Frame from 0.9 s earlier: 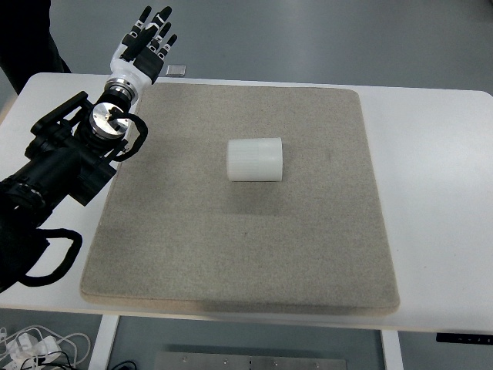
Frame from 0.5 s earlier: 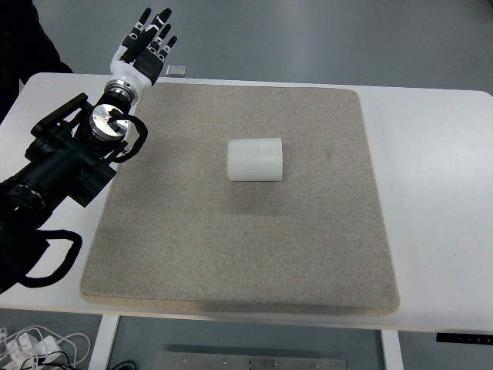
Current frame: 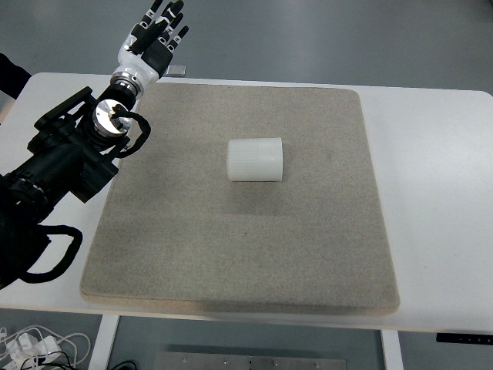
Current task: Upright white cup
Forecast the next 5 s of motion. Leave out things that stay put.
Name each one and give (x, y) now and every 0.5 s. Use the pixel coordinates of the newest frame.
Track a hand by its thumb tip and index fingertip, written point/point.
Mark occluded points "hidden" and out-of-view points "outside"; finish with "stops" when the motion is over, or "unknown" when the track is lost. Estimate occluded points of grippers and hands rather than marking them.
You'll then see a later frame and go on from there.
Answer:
white cup: (255, 160) (255, 160) (255, 160) (255, 160) (255, 160) (255, 160) (255, 160) (255, 160) (254, 160) (251, 157) (259, 114)
black and white robot hand: (181, 2)/(161, 0) (234, 26)/(214, 0) (294, 62)/(294, 4) (292, 120)/(311, 66) (261, 144)/(286, 94) (245, 155)/(272, 109) (248, 167)/(275, 123) (257, 177)/(286, 134) (259, 183)/(287, 141) (261, 179)/(287, 144) (271, 131)/(289, 91)

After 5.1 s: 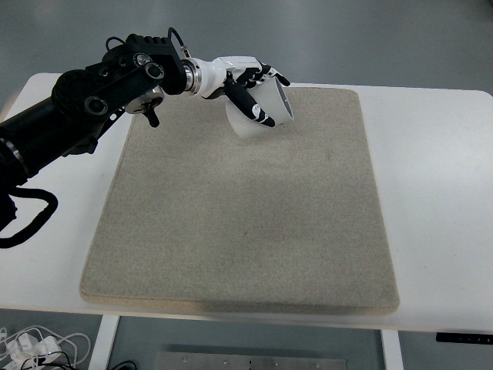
white cup: (260, 108) (252, 70) (237, 65) (222, 98) (223, 118) (228, 123) (231, 127) (225, 132) (223, 135) stops
black and white robot hand: (273, 125)/(289, 84) (264, 77)/(267, 33) (244, 71)/(239, 20) (230, 103)/(223, 58) (231, 124)/(226, 81) (237, 129)/(232, 86) (241, 126)/(235, 82) (238, 104)/(227, 58) (218, 43)/(197, 17) (190, 14)/(164, 0) (163, 17)/(144, 14)

